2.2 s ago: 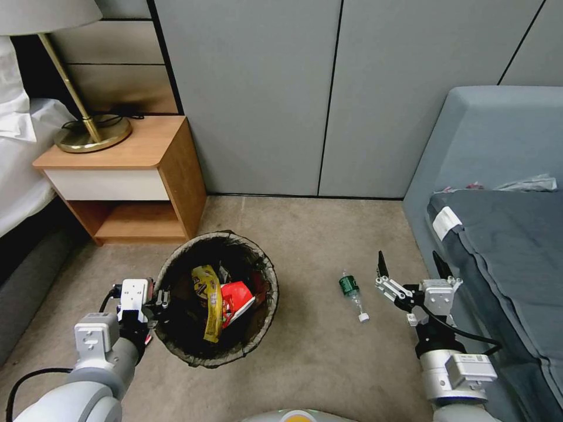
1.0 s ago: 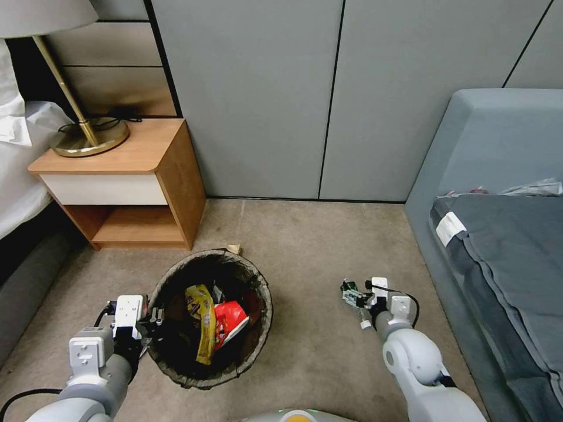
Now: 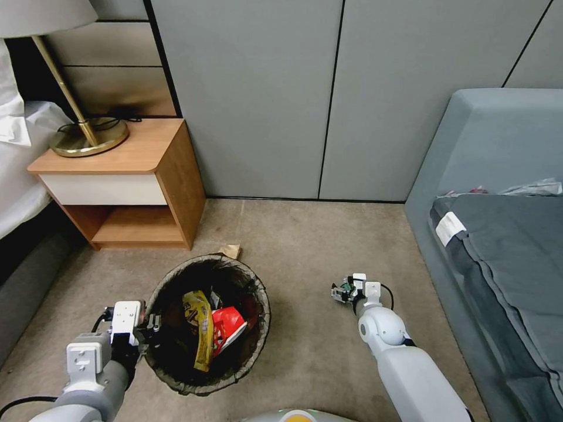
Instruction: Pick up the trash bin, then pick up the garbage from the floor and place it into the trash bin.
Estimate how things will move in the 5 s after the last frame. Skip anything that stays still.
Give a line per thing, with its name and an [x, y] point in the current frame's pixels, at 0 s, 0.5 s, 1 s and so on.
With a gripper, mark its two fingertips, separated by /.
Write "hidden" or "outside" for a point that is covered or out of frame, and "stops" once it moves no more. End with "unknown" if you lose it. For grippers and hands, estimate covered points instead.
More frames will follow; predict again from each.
plastic bottle with green label: [355, 301] [353, 299] [351, 298] [356, 261] [312, 218] [260, 255] [226, 284] [221, 300] [216, 316] [215, 325] [219, 323]
robot's right gripper: [362, 286]/[334, 285] [362, 298]/[337, 297] [355, 295]/[345, 294] [359, 248]/[351, 248] [305, 211]/[296, 213] [238, 236]/[229, 241] [214, 287]/[205, 294] [206, 284]/[184, 298] [226, 268]/[184, 295] [268, 213]/[225, 234] [399, 205]/[353, 208]

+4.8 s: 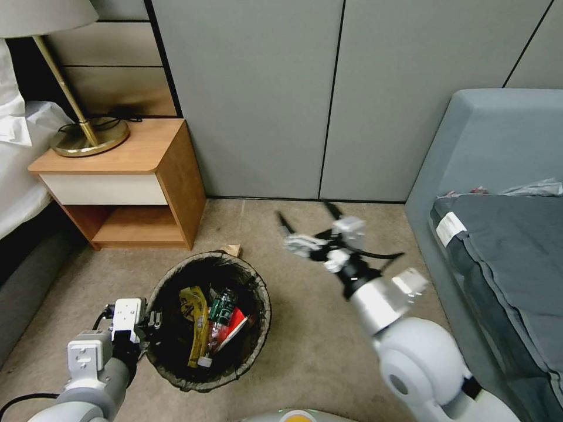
round black trash bin: [208, 321] [210, 315] [211, 309] [212, 304] [215, 302] stops
plastic bottle with green label: [218, 324] [220, 321] [222, 315] [223, 311] [226, 308] stops
brown paper bag: [224, 266] [224, 266] hidden hidden hidden [252, 261] [267, 260] [284, 258] [300, 259] [315, 260] [320, 265]
robot's left gripper: [158, 298]/[159, 298] [160, 291]/[161, 291] [160, 286]/[161, 286] [161, 282]/[162, 282] [163, 280]/[164, 280] stops
robot's right gripper: [329, 199]/[286, 211] [440, 223]/[389, 225] [454, 235]/[401, 234] [451, 244]/[398, 242] [446, 246]/[394, 244] [445, 247]/[393, 245] [446, 247]/[394, 245] [445, 249]/[392, 246] [443, 251]/[391, 248] [443, 251]/[391, 248] [439, 255]/[389, 252]

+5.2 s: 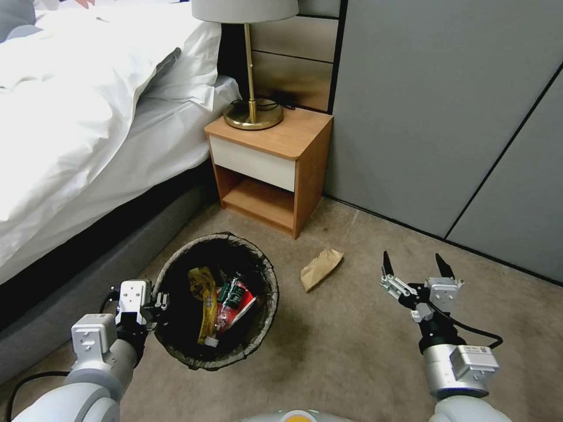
brown paper bag: [321, 268] [323, 287] [325, 295] stops
robot's right gripper: [436, 256]/[386, 254] [432, 257]/[382, 255] [427, 259]/[379, 257] [428, 259]/[380, 257] [428, 259]/[380, 257] [428, 259]/[380, 256] [428, 258]/[380, 256] [428, 258]/[380, 256] [428, 258]/[380, 256] [424, 230]/[377, 228] [417, 234]/[372, 232]

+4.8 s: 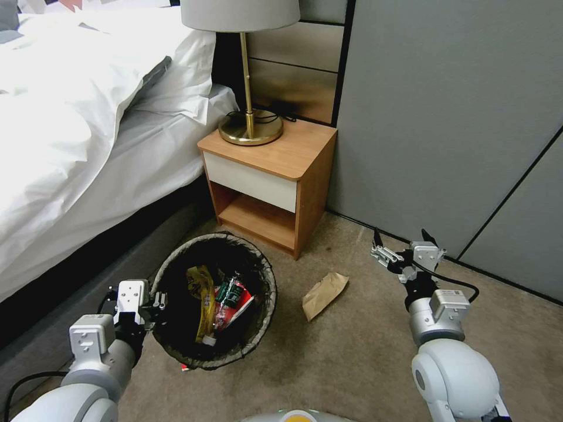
robot's right gripper: [422, 231]/[376, 230] [393, 248]/[354, 245] [364, 272]/[330, 266] [352, 279]/[320, 274] [350, 287]/[320, 282] [343, 288]/[314, 283] [343, 296]/[314, 291] [341, 300]/[312, 294] [337, 300]/[313, 296] [328, 296]/[319, 294] [324, 295]/[324, 295]

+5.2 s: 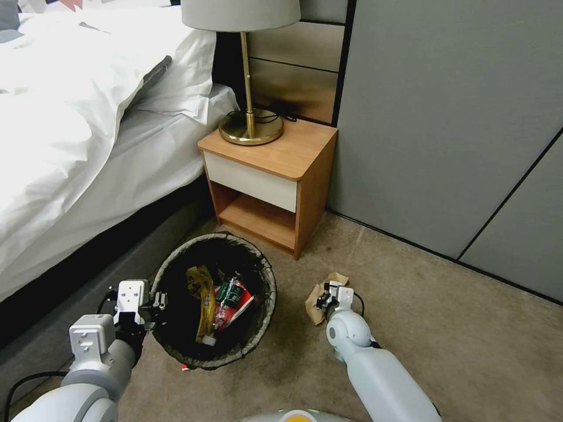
brown paper bag: [325, 297] [336, 268] [327, 222] [286, 214] [234, 236] [207, 273] [196, 297] [202, 297] stops
robot's right gripper: [325, 294]/[325, 294] [338, 261]/[338, 261] [330, 218]/[330, 218] [292, 214]/[292, 214] [239, 244]/[238, 244] [213, 279]/[213, 279] [221, 280]/[201, 296] [256, 254]/[215, 283] [338, 195]/[293, 210] [441, 216]/[390, 215] [445, 232]/[394, 229]

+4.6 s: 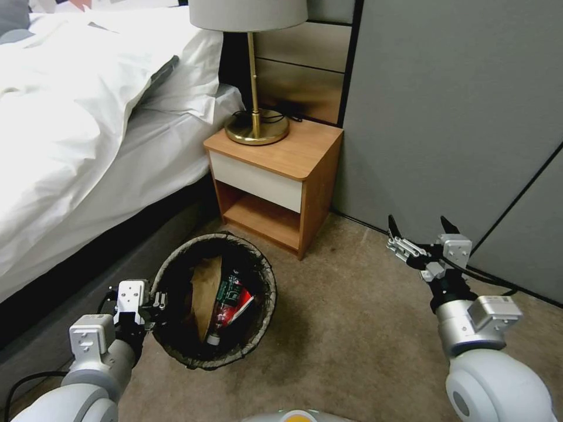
robot's right gripper: [443, 221]/[392, 220] [444, 233]/[393, 230] [433, 238]/[384, 235] [429, 242]/[380, 239] [422, 244]/[374, 242] [420, 247]/[373, 244] [420, 250]/[375, 248] [388, 276]/[353, 279] [373, 312]/[343, 322] [346, 311]/[317, 323] [342, 302]/[315, 315]

